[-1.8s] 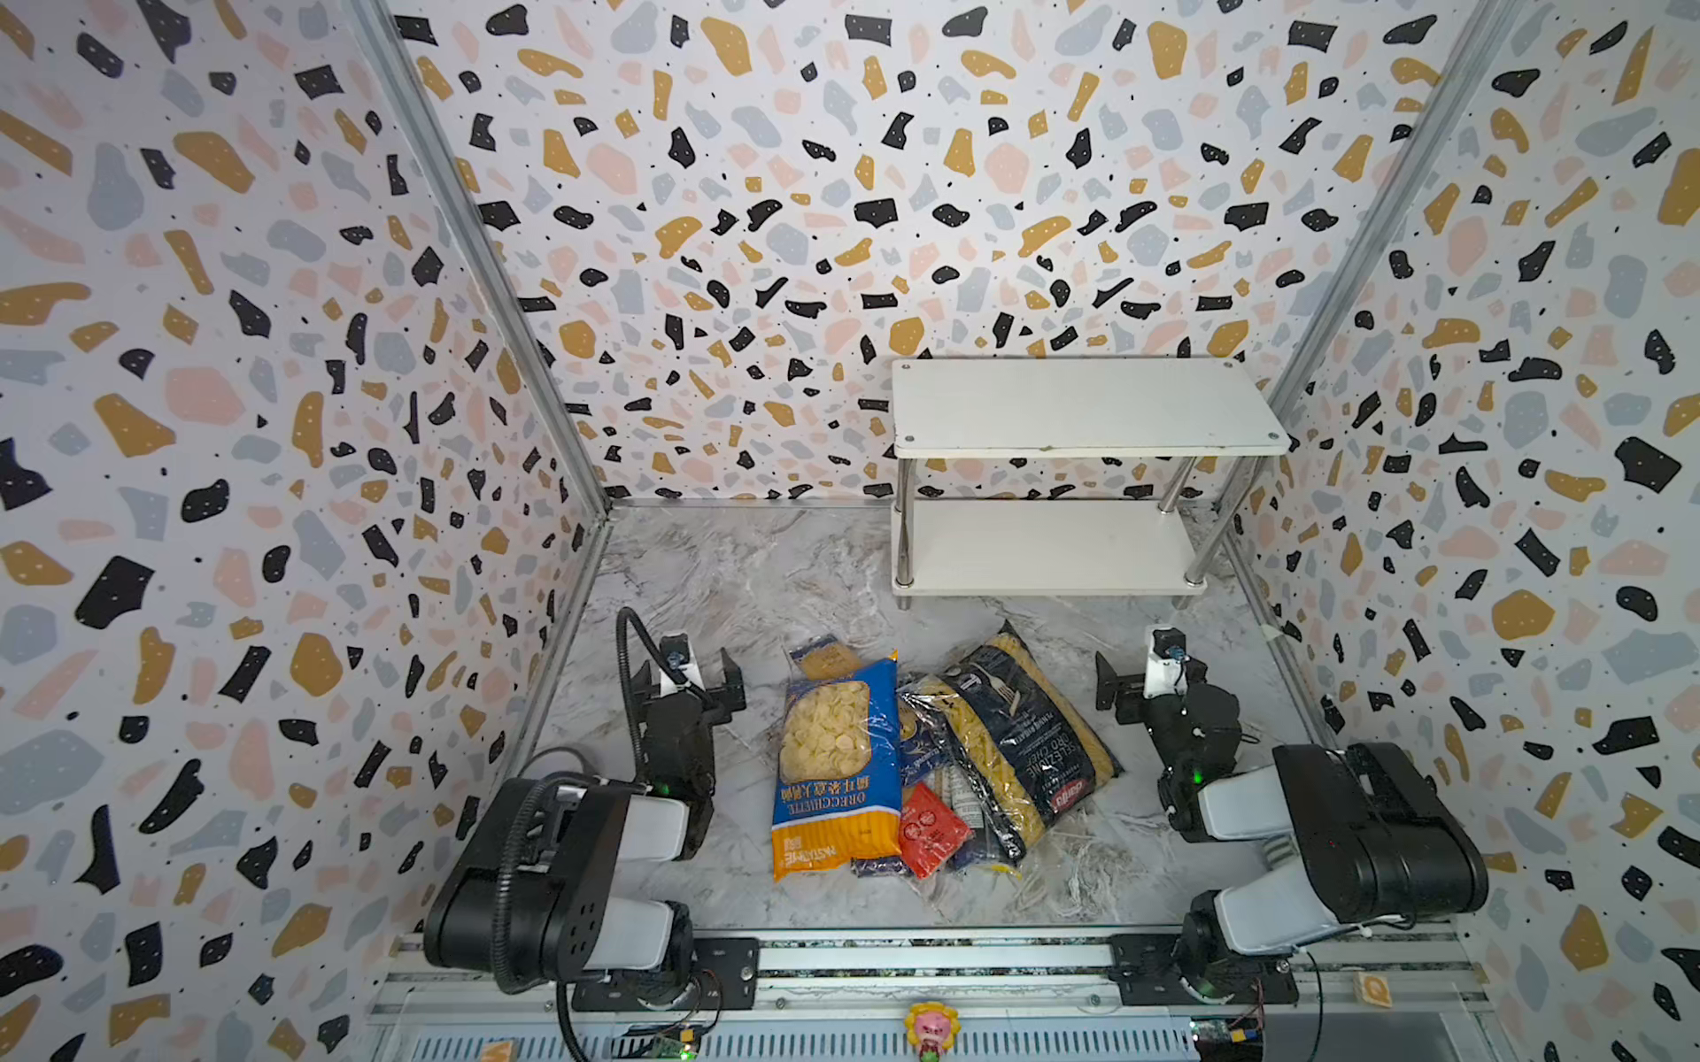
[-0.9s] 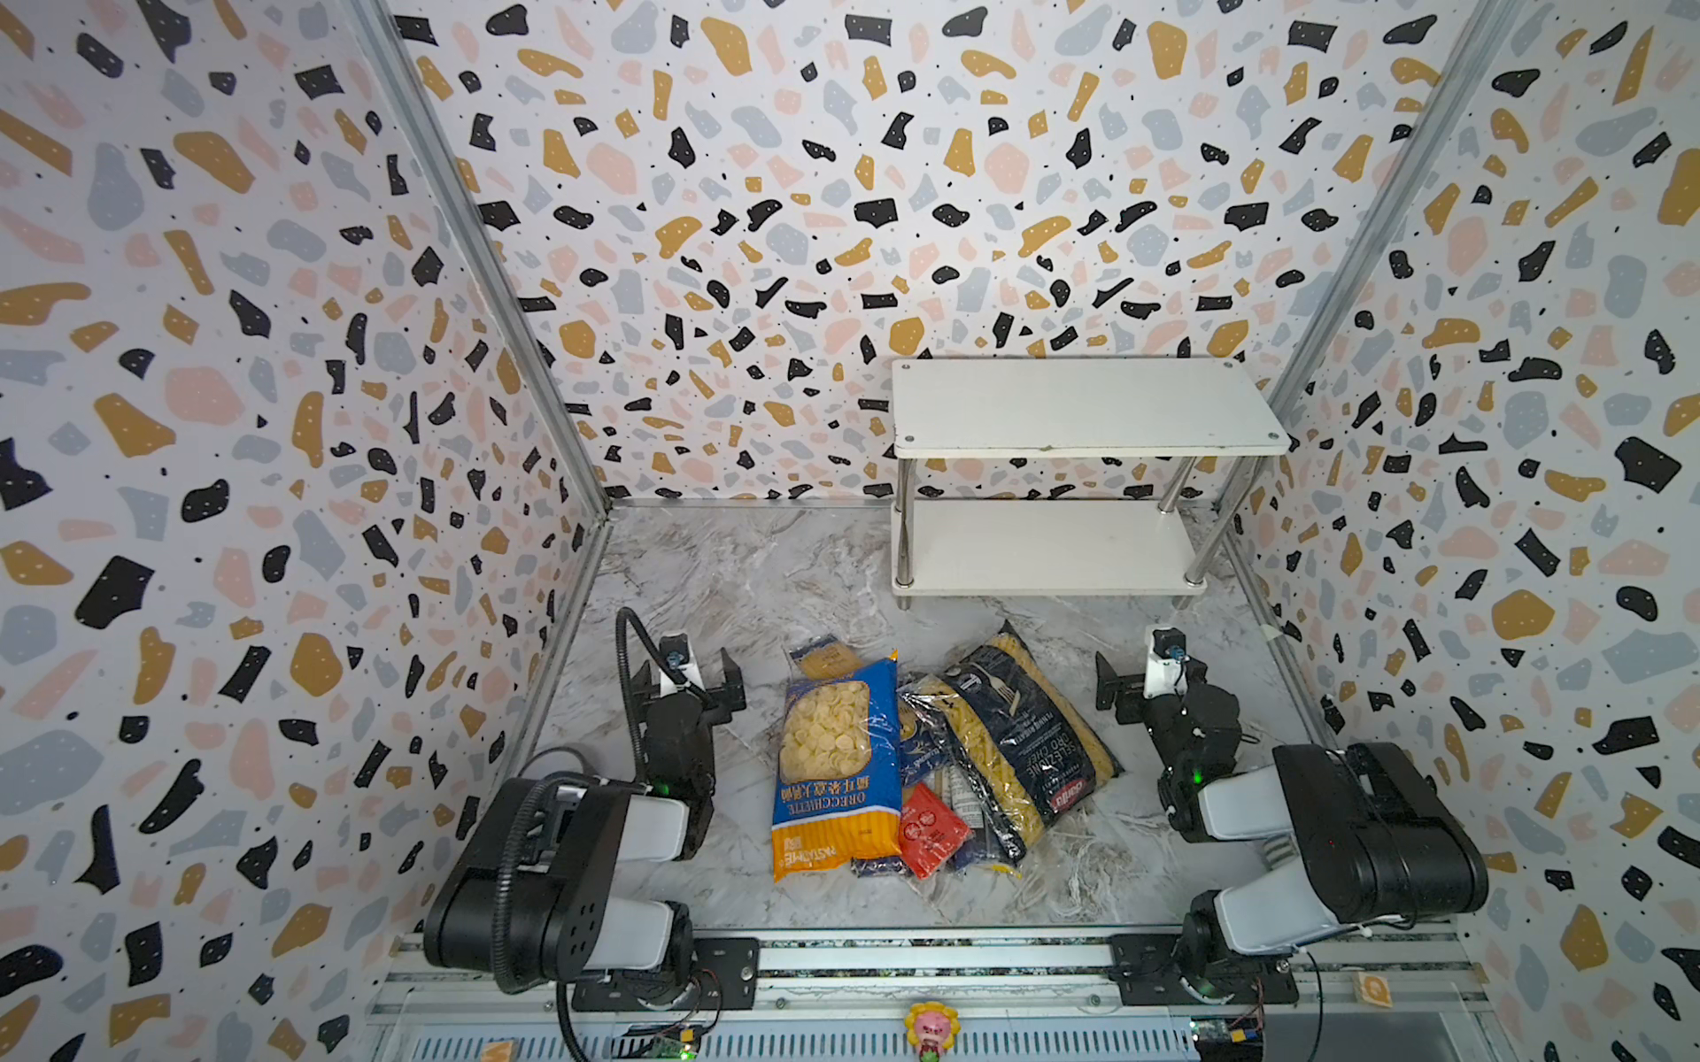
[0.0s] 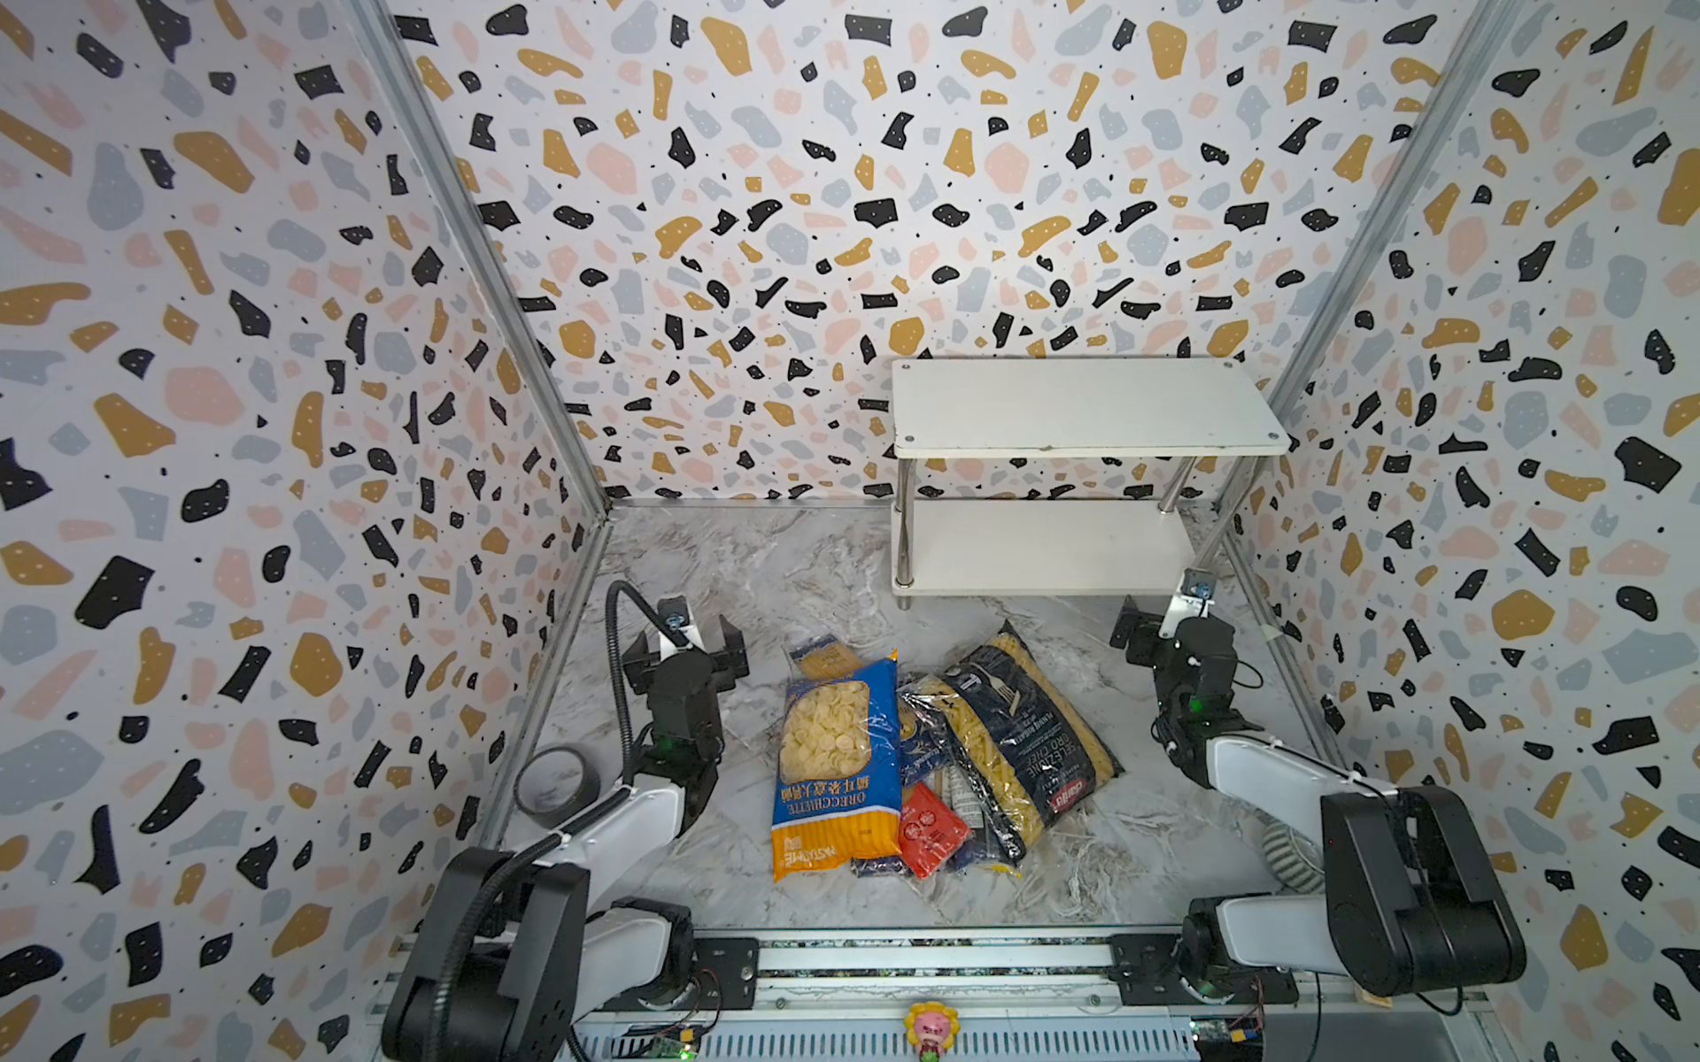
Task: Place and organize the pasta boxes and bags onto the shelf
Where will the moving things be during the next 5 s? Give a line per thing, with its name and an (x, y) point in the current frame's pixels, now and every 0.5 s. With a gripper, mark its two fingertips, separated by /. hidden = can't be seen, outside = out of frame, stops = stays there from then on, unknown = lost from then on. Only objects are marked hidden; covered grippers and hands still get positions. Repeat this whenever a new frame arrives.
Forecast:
blue and orange pasta bag: (837, 765) (837, 765) (837, 765) (837, 765) (831, 765) (824, 765) (811, 760) (802, 755) (793, 754) (783, 756) (806, 751)
robot's left gripper: (647, 635)/(721, 621) (695, 657)/(770, 639) (707, 715)/(777, 692) (705, 732)/(774, 708) (721, 695)/(789, 675) (717, 725)/(780, 700) (747, 780)/(789, 751) (743, 790)/(772, 758) (768, 774)/(779, 756) (763, 778)/(778, 756) (730, 787)/(761, 748)
robot's right gripper: (1130, 597)/(1196, 611) (1024, 622)/(1089, 621) (896, 730)/(950, 710) (842, 771)/(896, 748) (825, 770)/(879, 751) (818, 761)/(873, 749) (805, 759)/(856, 749) (801, 753)/(849, 743) (787, 743)/(831, 735) (797, 744)/(805, 742) (824, 729)/(829, 729)

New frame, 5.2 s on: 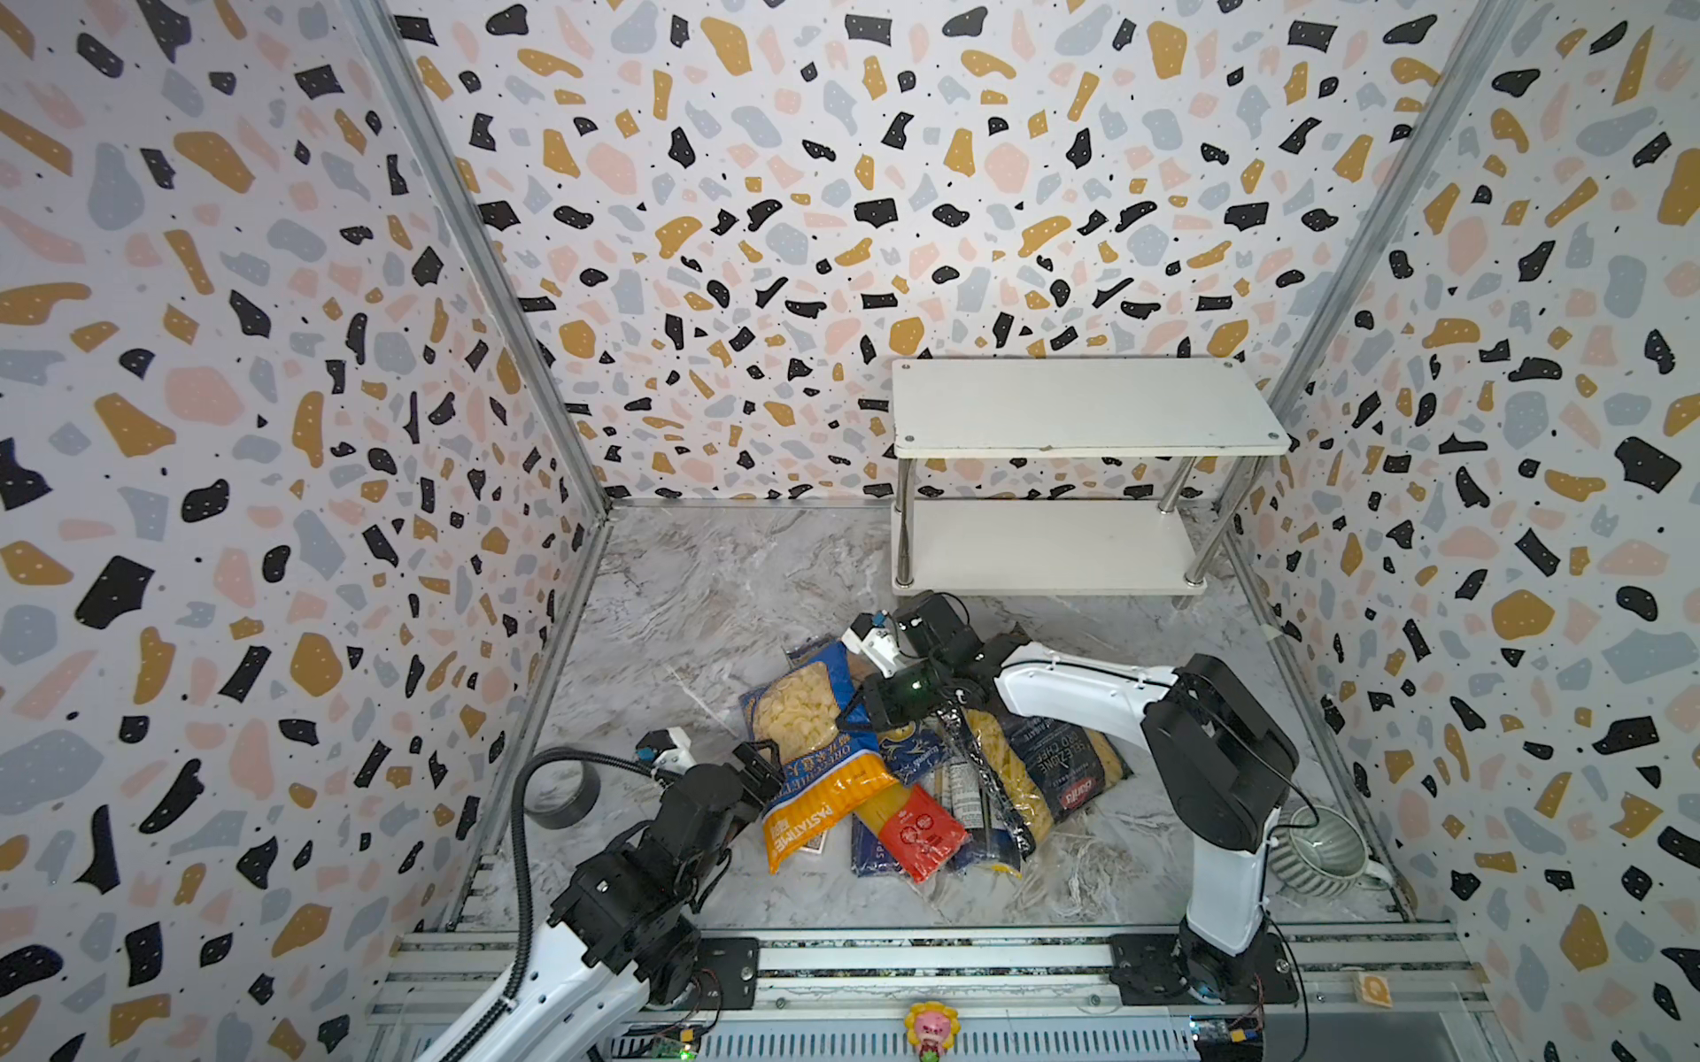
blue and orange pasta bag: (818, 749) (848, 745) (865, 739) (866, 735) (855, 733) (846, 735) (858, 727) (877, 678) (925, 531) (974, 413) (976, 407)
robot's left gripper: (727, 793)/(774, 746) (758, 782)/(801, 741) (807, 744)/(828, 727) (811, 739)/(829, 725) (802, 733)/(819, 719) (771, 753)/(818, 719) (753, 713)/(810, 686) (748, 650)/(813, 631) (761, 557)/(832, 546) (771, 555)/(841, 546) (777, 567)/(845, 557)
robot's right gripper: (836, 720)/(839, 720) (869, 711)/(873, 710) (878, 730)/(899, 728) (858, 730)/(879, 730) (837, 725)/(856, 726) (833, 731)/(840, 732) (845, 721)/(851, 722) (858, 672)/(863, 673) (917, 520)/(922, 519) (971, 400)/(979, 400) (983, 396)/(993, 399)

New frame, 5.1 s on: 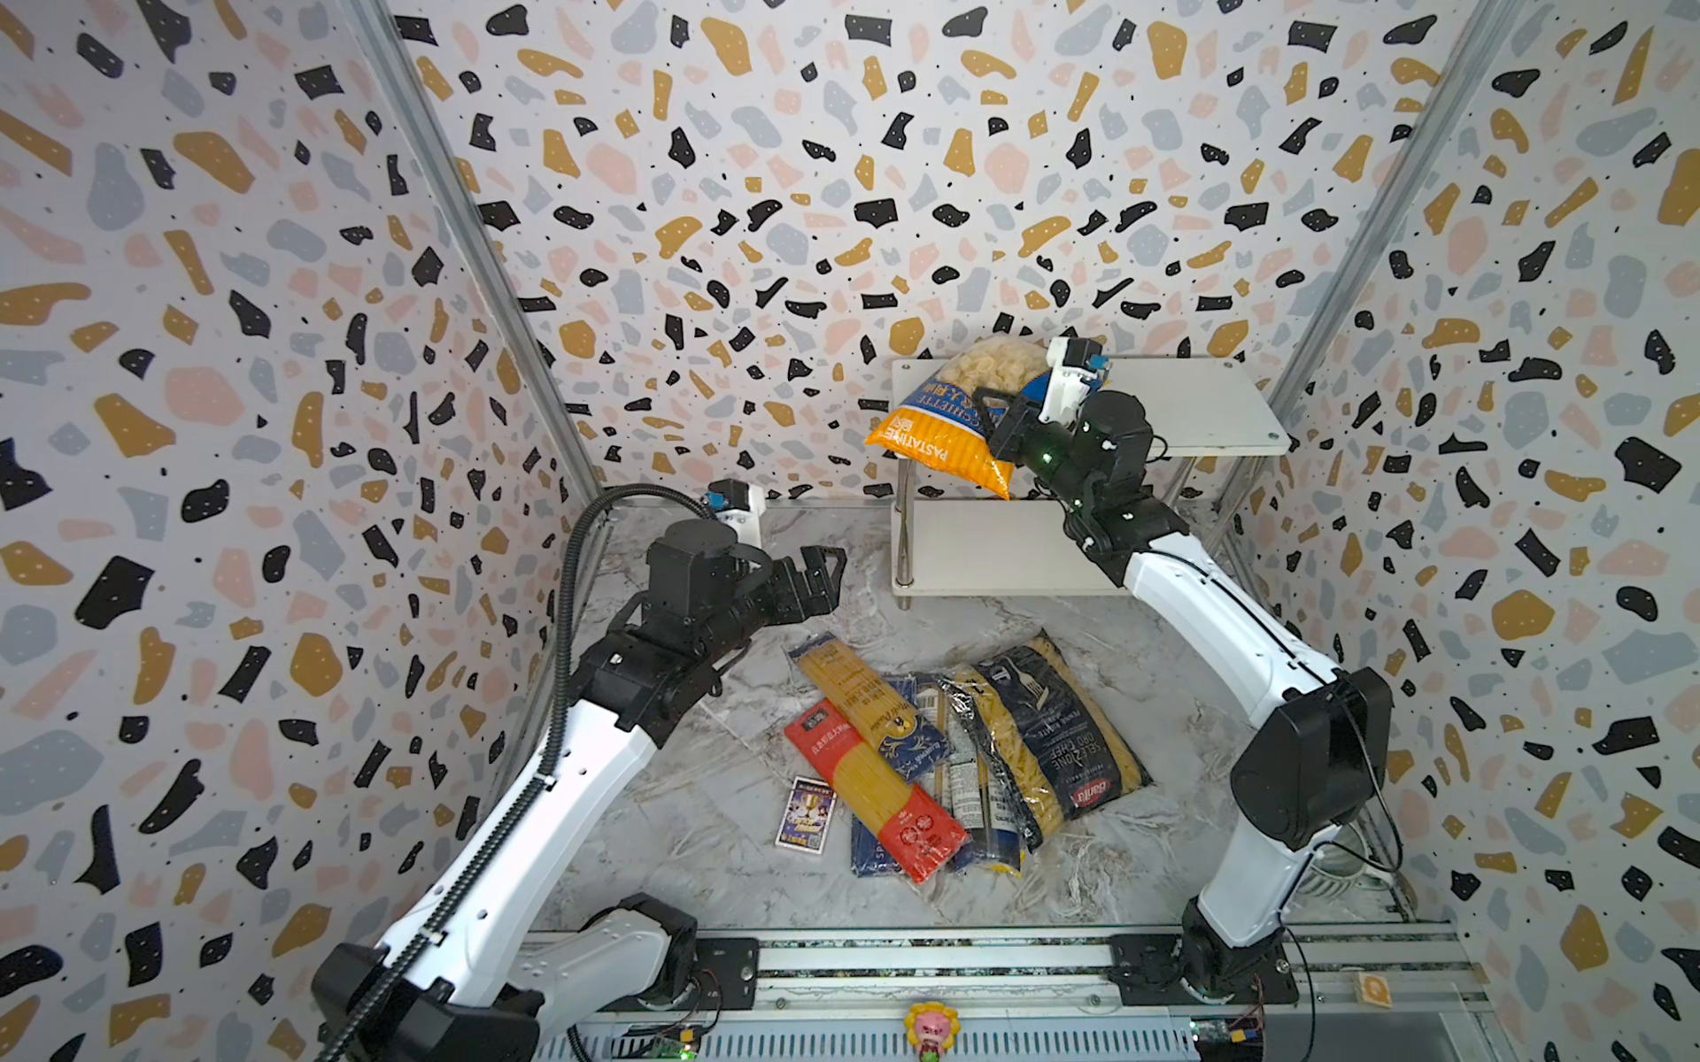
blue and orange pasta bag: (975, 409) (998, 394) (1003, 391) (1010, 384) (1006, 378) (989, 375) stops
robot's left gripper: (777, 566)/(845, 557) (776, 573)/(844, 564) (772, 577)/(840, 569) (773, 578)/(841, 569) (778, 587)/(844, 576) (773, 588)/(839, 579) (771, 593)/(838, 586) (771, 601)/(837, 593) (832, 665)/(898, 665) (905, 720)/(971, 727) (954, 736)/(1019, 744)
robot's right gripper: (981, 391)/(992, 394) (994, 371)/(1008, 375) (993, 368)/(1010, 377) (1018, 332)/(1058, 360) (993, 392)/(1016, 406) (935, 399)/(957, 411) (951, 420)/(981, 435) (965, 428)/(1006, 441) (1031, 580)/(1084, 590) (1066, 651)/(1120, 669) (1083, 676)/(1135, 700)

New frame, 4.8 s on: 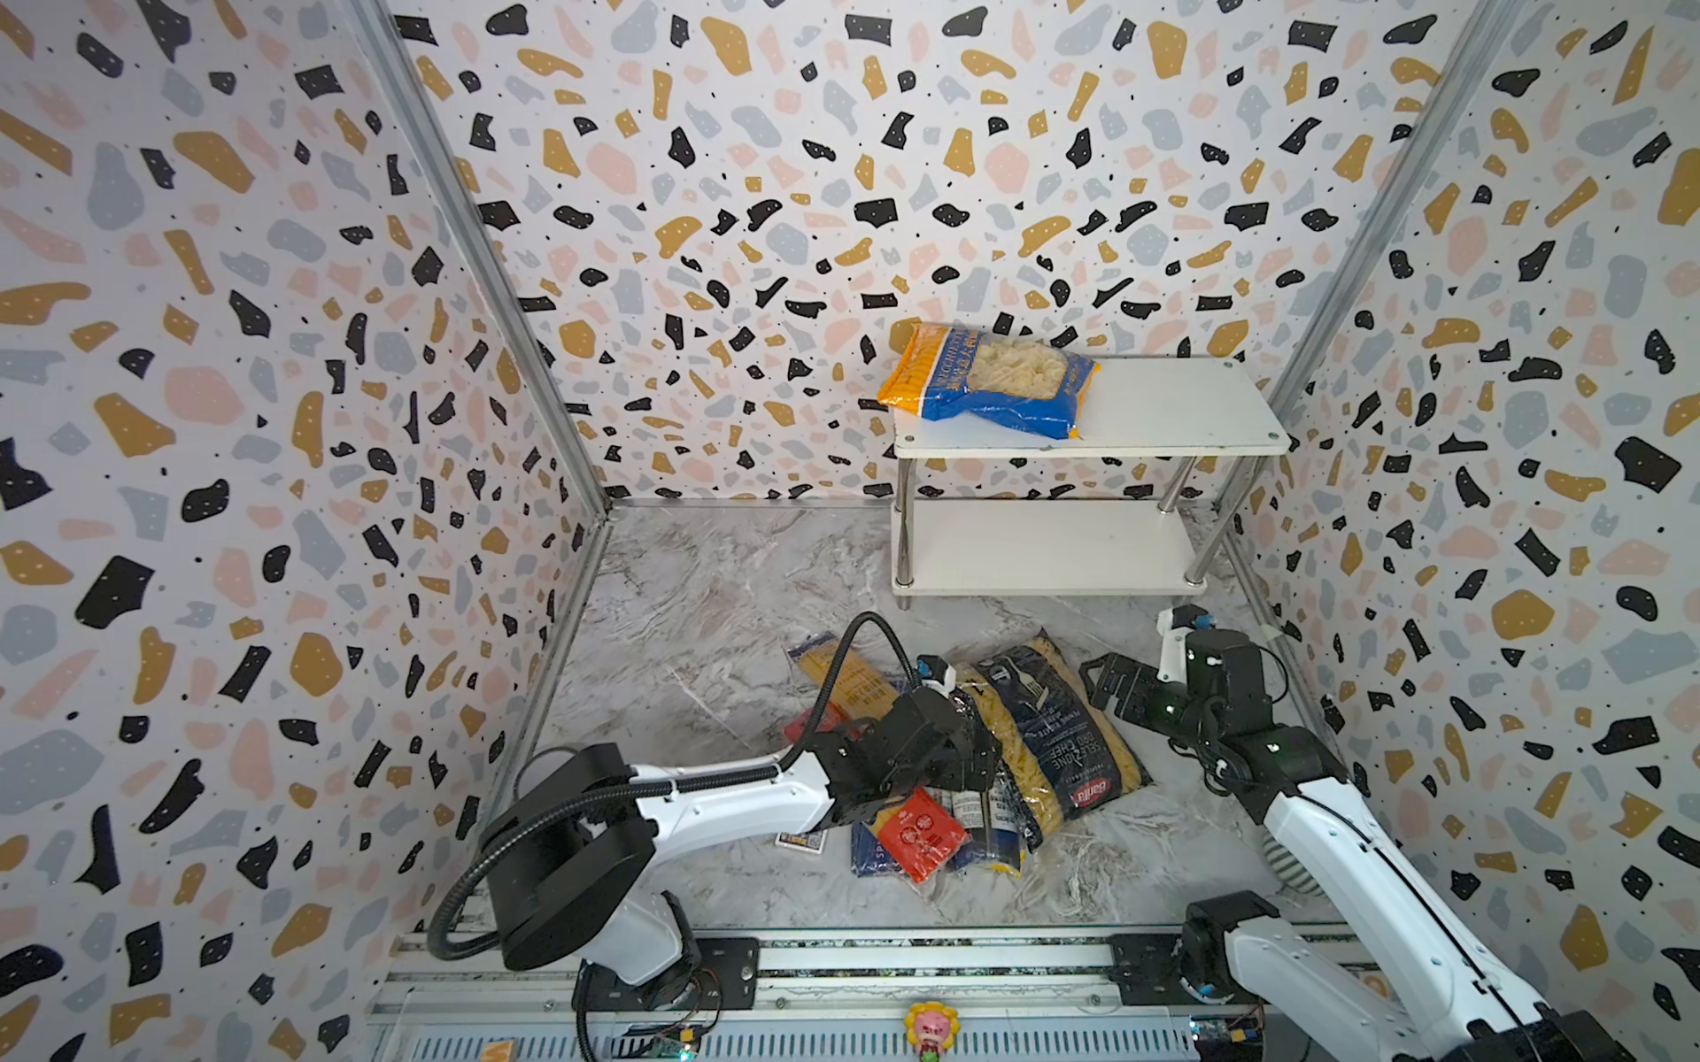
dark navy penne bag: (1047, 733) (1057, 730) (1060, 730) (1065, 730) (1065, 730) (1060, 730) (1054, 734) (1033, 740) (1007, 739) (998, 734) (994, 728)
robot's left gripper: (936, 742)/(1001, 751) (980, 735)/(1046, 743) (990, 745)/(1055, 751) (1005, 742)/(1069, 746) (1011, 741)/(1074, 745) (1027, 743)/(1067, 745) (1038, 750)/(1058, 751) (1000, 730)/(1012, 732) (962, 716)/(972, 717) stops
robot's right gripper: (1080, 664)/(1133, 688) (1086, 685)/(1136, 711) (1089, 698)/(1136, 725) (1085, 706)/(1128, 735) (1067, 707)/(1108, 733) (1052, 709)/(1093, 733) (1061, 708)/(1102, 733) (1054, 705)/(1089, 719) (1042, 731)/(1069, 749) (1016, 737)/(1039, 752) (991, 730)/(1012, 746)

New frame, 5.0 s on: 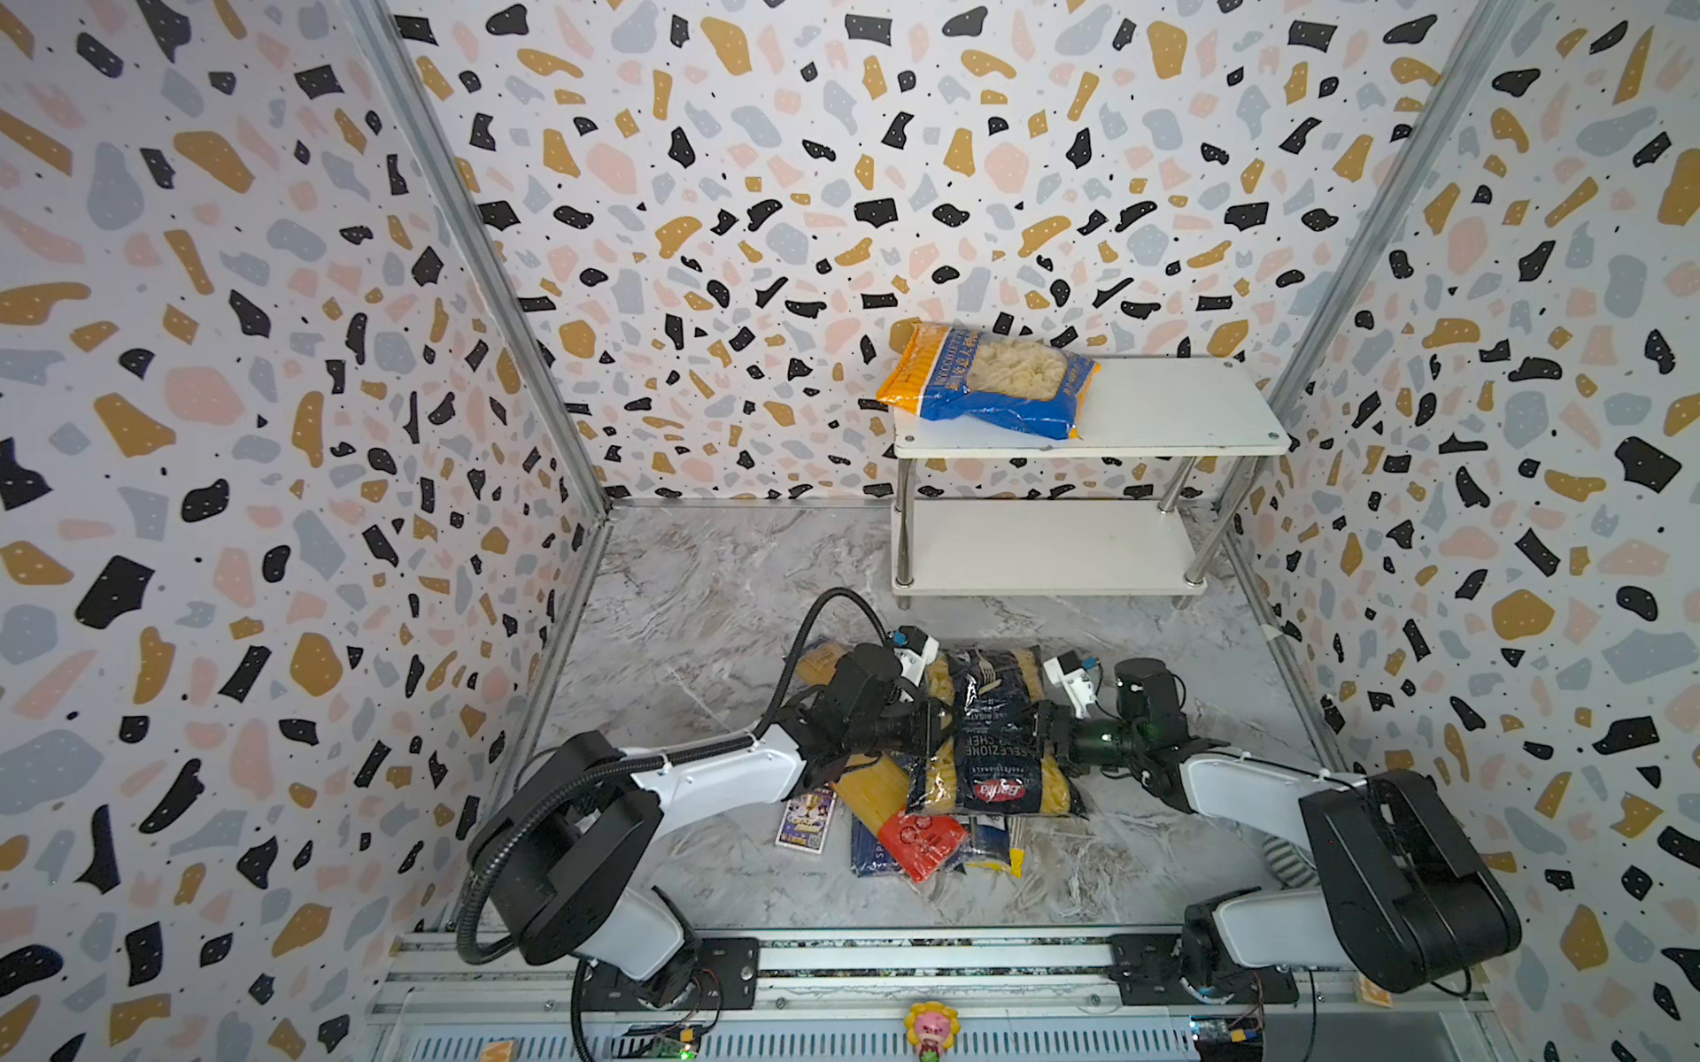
dark navy penne bag: (993, 727) (985, 716) (976, 704) (964, 696) (955, 696) (943, 704) (941, 706) (939, 707) (934, 707) (923, 704) (920, 708)
robot's left gripper: (950, 717)/(961, 719) (949, 707)/(959, 708) (944, 704)/(956, 705) (931, 700)/(950, 702) (897, 696)/(942, 702) (850, 682)/(913, 688) (831, 684)/(889, 687) (844, 718)/(872, 718) (850, 709)/(877, 709) (842, 704)/(873, 704) (815, 680)/(863, 681)
robot's right gripper: (990, 728)/(1011, 744) (977, 708)/(997, 723) (972, 693)/(992, 707) (967, 691)/(978, 699) (957, 689)/(965, 694) (947, 690)/(950, 693) (947, 695)/(950, 699) (949, 698)/(952, 702) (932, 703)/(938, 709) stops

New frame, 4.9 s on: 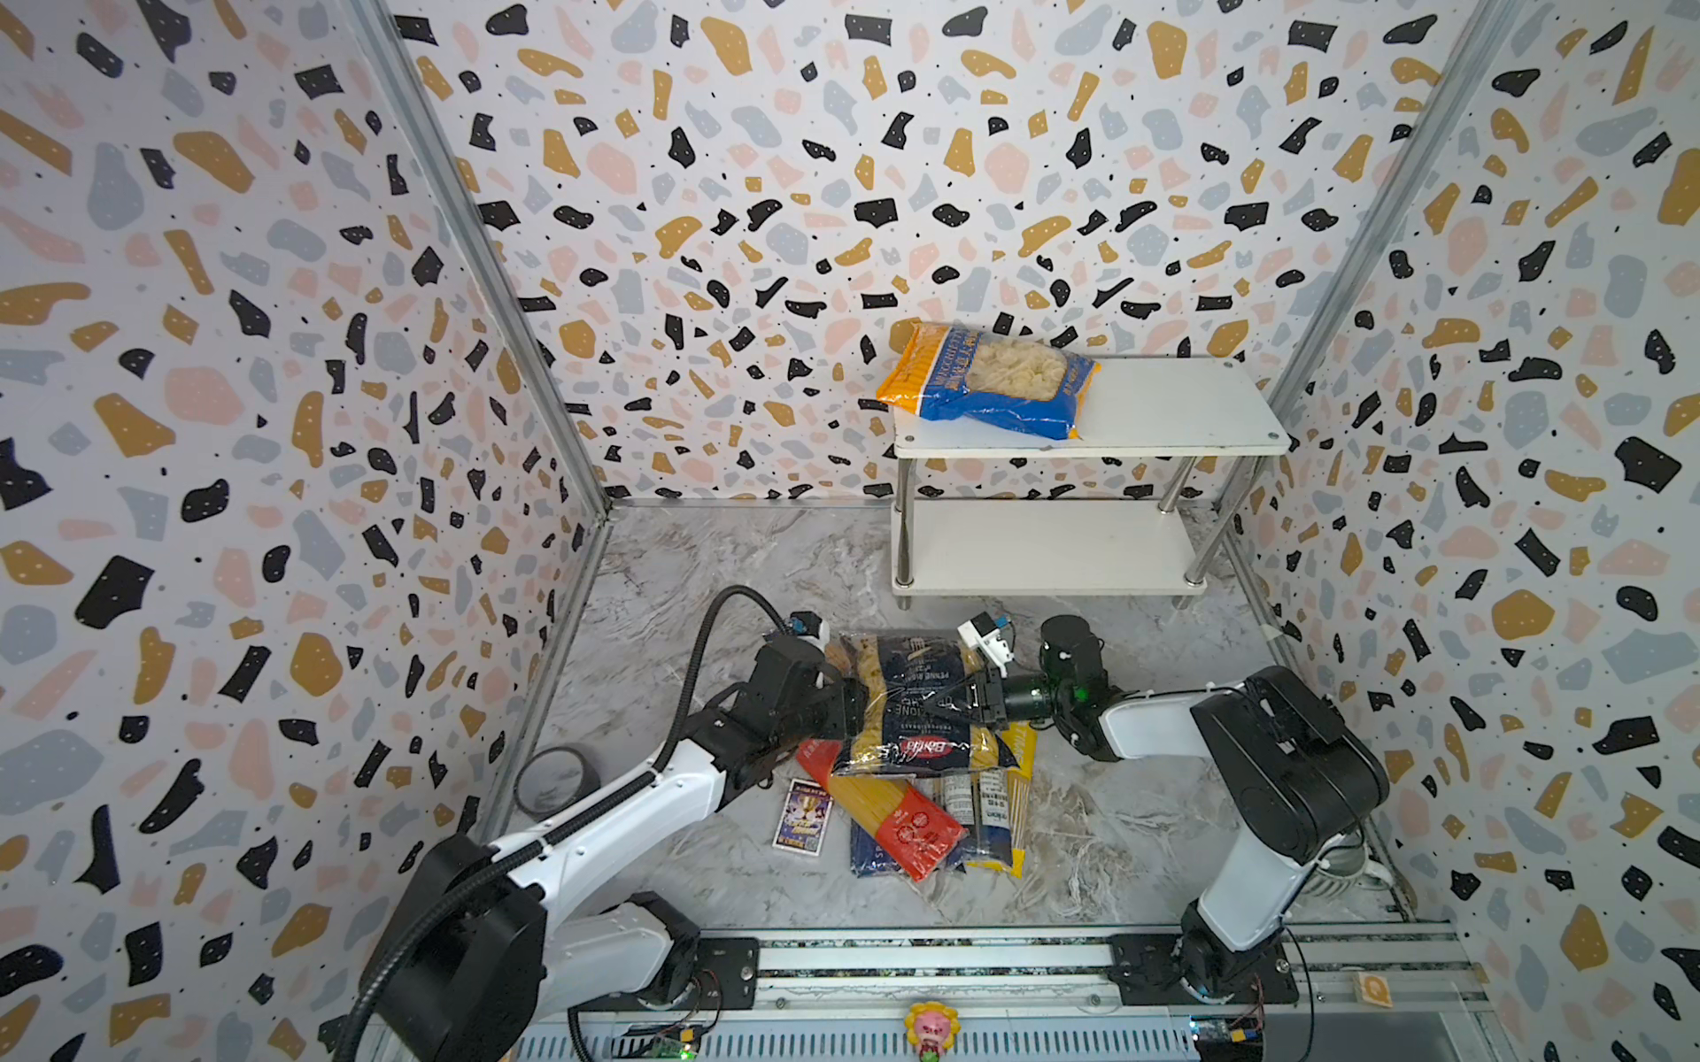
dark navy penne bag: (919, 706) (922, 712) (962, 686) (1019, 641) (1097, 576) (1173, 487) (1227, 462) (1194, 406) (1183, 364) stops
robot's left gripper: (822, 693)/(868, 695) (771, 675)/(823, 672) (752, 677)/(822, 673) (781, 644)/(849, 642) (854, 620)/(925, 631) (850, 617)/(923, 628) (843, 617)/(916, 629) (840, 621)/(914, 633) stops
robot's right gripper: (926, 710)/(928, 714) (928, 710)/(930, 714) (955, 696)/(956, 698) (1033, 633)/(1035, 634) (1108, 584)/(1110, 586) (1178, 493)/(1186, 496) (1225, 451)/(1237, 462) (1198, 375)/(1215, 382) (1156, 363)/(1175, 369) (1145, 339)/(1164, 347) (1143, 334)/(1176, 357)

